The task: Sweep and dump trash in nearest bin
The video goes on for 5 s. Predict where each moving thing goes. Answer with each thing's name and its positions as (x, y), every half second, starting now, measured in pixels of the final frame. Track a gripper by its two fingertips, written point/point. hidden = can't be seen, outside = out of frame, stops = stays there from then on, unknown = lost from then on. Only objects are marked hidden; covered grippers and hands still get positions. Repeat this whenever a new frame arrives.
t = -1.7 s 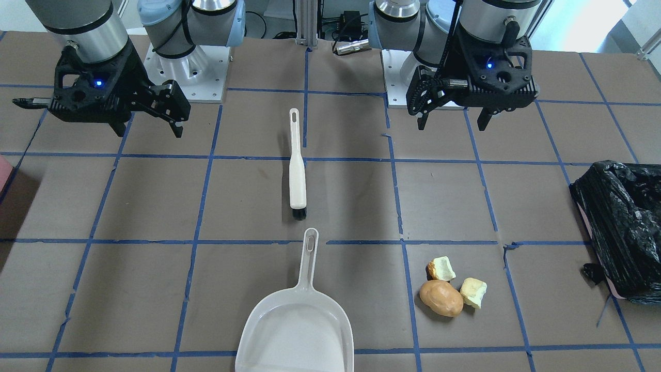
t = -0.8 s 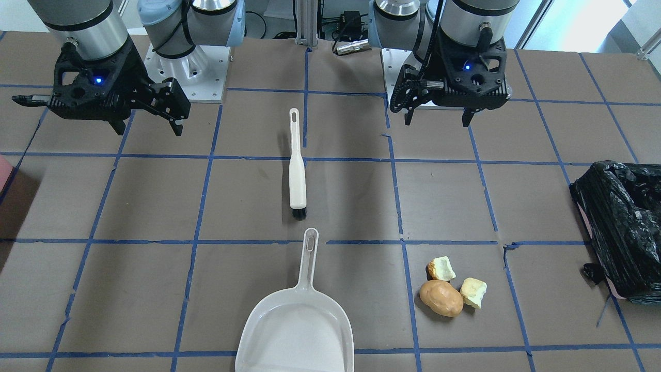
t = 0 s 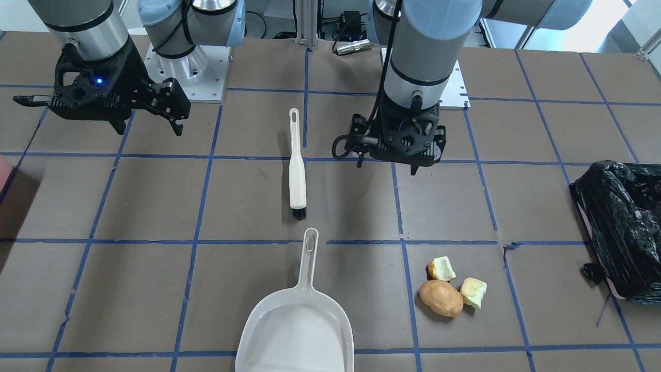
white plastic dustpan: (296, 322) (296, 322) (296, 322) (296, 322) (296, 322) (296, 322) (293, 324) (307, 324) (356, 320) (405, 307) (439, 283)
robot's left gripper: (412, 167)/(363, 160) (369, 212)/(323, 202) (335, 244)/(292, 234) (319, 246)/(279, 237) (323, 252)/(283, 242) (323, 252)/(289, 243) (313, 251)/(298, 247) (329, 254)/(314, 251) (374, 243)/(357, 239) (449, 219)/(431, 214) (496, 187)/(479, 179)
robot's right gripper: (178, 132)/(125, 131) (177, 132)/(124, 131) (177, 132)/(124, 131) (177, 132)/(124, 131) (179, 132)/(125, 131) (179, 132)/(127, 132) (183, 134)/(132, 135) (199, 135)/(151, 136) (233, 126)/(188, 131) (250, 119)/(208, 127) (276, 123)/(236, 129)

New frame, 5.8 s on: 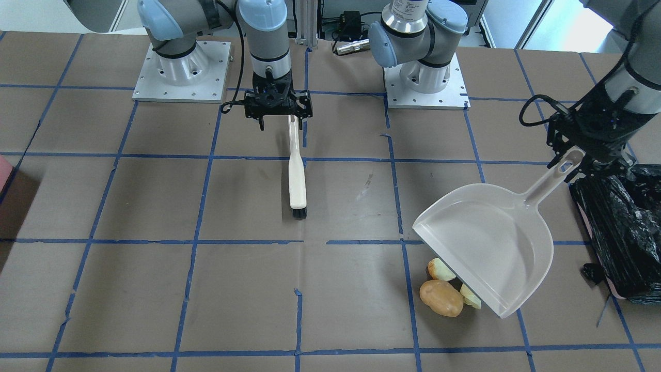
white hand brush: (297, 164) (297, 164) (297, 165) (297, 166) (296, 168) (289, 183) (283, 198) (287, 215) (319, 228) (357, 228) (376, 218)
white plastic dustpan: (491, 241) (509, 242) (524, 256) (538, 271) (550, 286) (548, 288) (546, 291) (541, 291) (529, 288) (519, 285) (515, 283)
robot's left gripper: (561, 180)/(546, 169) (589, 193)/(577, 180) (622, 225)/(610, 212) (637, 246)/(625, 232) (636, 256)/(625, 242) (644, 269)/(634, 254) (639, 273)/(629, 259) (625, 275)/(617, 261) (608, 275)/(601, 260) (601, 277)/(594, 262) (598, 275)/(591, 261)
robot's right gripper: (299, 129)/(263, 129) (312, 131)/(279, 133) (309, 132)/(277, 136) (306, 133)/(277, 137) (302, 136)/(282, 139) (298, 140)/(289, 141) (285, 155)/(275, 156) (296, 179)/(285, 179) (340, 193)/(329, 191) (384, 193)/(375, 188) (402, 182)/(393, 177)

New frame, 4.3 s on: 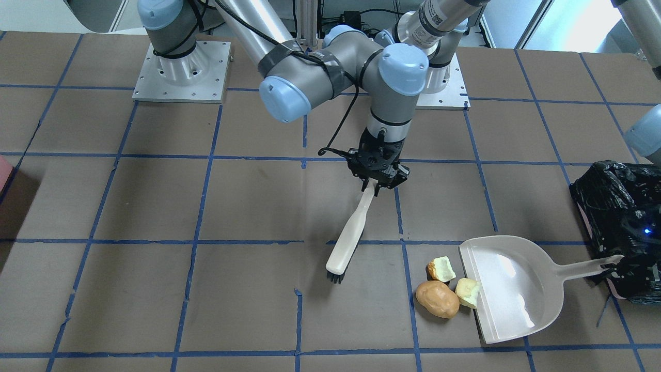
white hand brush: (350, 233) (368, 222) (385, 218) (400, 228) (406, 239) (411, 249) (425, 254) (444, 257) (480, 256) (490, 258) (470, 268)
white plastic dustpan: (521, 286) (517, 284) (514, 281) (513, 278) (513, 278) (513, 278) (513, 278) (512, 277) stops
brown potato: (437, 300) (435, 300) (434, 299) (433, 299) (433, 299) (433, 299) (454, 301) (482, 304) (526, 270) (528, 267) (519, 274)
pale food chunk with brown crust: (441, 269) (440, 269) (439, 268) (437, 266) (437, 266) (437, 266) (445, 266) (456, 266) (476, 245) hidden hidden
pale yellow food chunk: (467, 292) (464, 291) (461, 288) (459, 285) (459, 285) (459, 285) (464, 282) (472, 277) (499, 262) (499, 260) (489, 264)
robot's left gripper: (603, 276)/(596, 262) (600, 277)/(593, 262) (594, 270)/(588, 255) (594, 267)/(588, 253) (594, 267)/(588, 253) (593, 267)/(587, 253) (589, 267)/(583, 253) (587, 267)/(581, 253) stops
robot's right gripper: (372, 195)/(361, 191) (396, 189)/(386, 184) (410, 181)/(400, 175) (423, 189)/(413, 184) (429, 201)/(419, 197) (429, 208)/(419, 205) (433, 217)/(423, 214) (441, 218)/(431, 219) (447, 220)/(440, 227) (452, 227)/(447, 234) (433, 230)/(425, 237)

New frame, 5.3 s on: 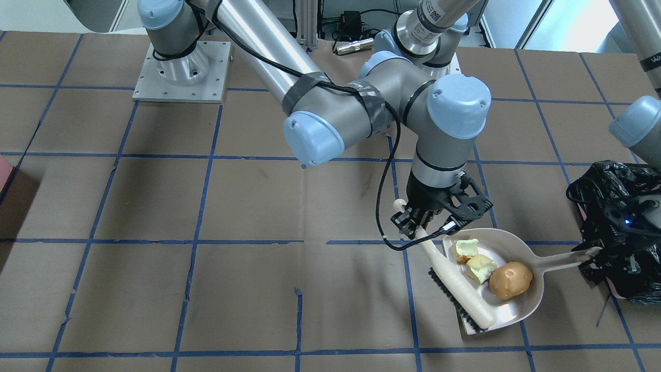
white hand brush: (448, 276) (354, 238) (332, 210) (318, 183) (314, 188) (309, 190) (304, 189) (305, 188) stops
white plastic dustpan: (502, 278) (500, 280) (507, 281) (515, 282) (530, 279) (569, 264) (626, 242) (642, 222) (652, 203) (660, 186) (660, 187)
brown potato: (510, 280) (511, 279) (519, 279) (528, 279) (543, 274) (586, 259) (651, 236) hidden hidden hidden hidden
pale food chunk with brown crust: (465, 249) (464, 252) (469, 254) (476, 255) (487, 253) (525, 245) (585, 233) hidden hidden hidden (657, 190)
pale yellow food chunk: (480, 269) (479, 271) (486, 272) (494, 273) (508, 270) (552, 260) (618, 244) hidden hidden hidden hidden
robot's left gripper: (575, 267)/(569, 253) (576, 261)/(568, 248) (587, 250)/(578, 237) (591, 250)/(581, 237) (607, 241)/(596, 228) (655, 211)/(640, 199) outside outside outside outside outside
robot's right gripper: (400, 228)/(390, 233) (350, 194)/(338, 195) (315, 142)/(304, 141) (320, 145)/(310, 145) (315, 155)/(306, 155) (311, 157)/(302, 157) (308, 155)/(298, 154) (314, 150)/(304, 149) stops

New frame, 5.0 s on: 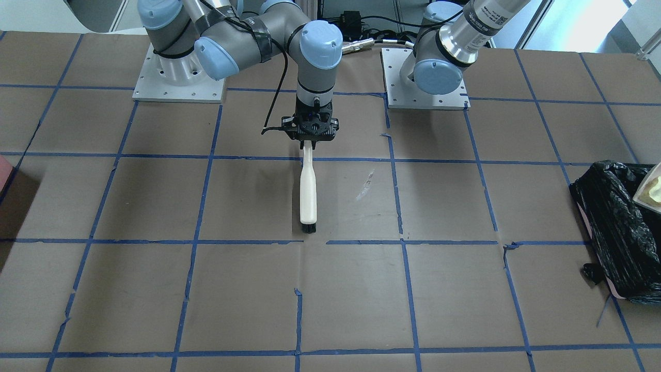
white plastic dustpan: (660, 187) (660, 184) (660, 181) (660, 176) (660, 175) (660, 178) (589, 226) (519, 274) (455, 299) (399, 310) (346, 317)
brown potato: hidden hidden hidden (659, 238) (651, 226) (638, 210) stops
robot's left gripper: outside outside outside outside outside outside outside (618, 202)/(598, 190) (510, 240)/(493, 228) (426, 247)/(410, 237) (370, 249)/(354, 242)
robot's right gripper: (312, 148)/(302, 148) (317, 148)/(299, 148) (321, 149)/(294, 148) (315, 159)/(286, 158) (300, 158)/(268, 158) (268, 151)/(230, 152) (208, 135)/(156, 136) (190, 127)/(136, 126) (190, 124)/(136, 124) (193, 120)/(139, 121) (194, 118)/(140, 119)

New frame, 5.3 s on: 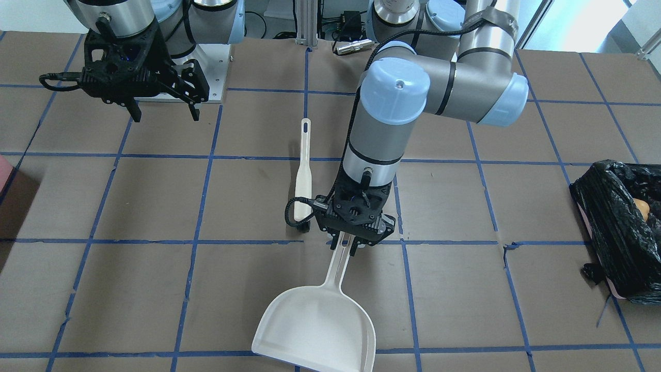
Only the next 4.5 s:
white plastic dustpan: (317, 320) (298, 328) (296, 325) (294, 321) (290, 317) (286, 314) stops
robot's left gripper: (349, 251)/(332, 246) (322, 262)/(306, 258) (321, 259)/(306, 255) (321, 255)/(306, 251) (316, 251)/(301, 247) (315, 248)/(301, 243) (313, 243)/(299, 239) (312, 240)/(297, 237) (326, 239)/(288, 231) (380, 238)/(335, 230)

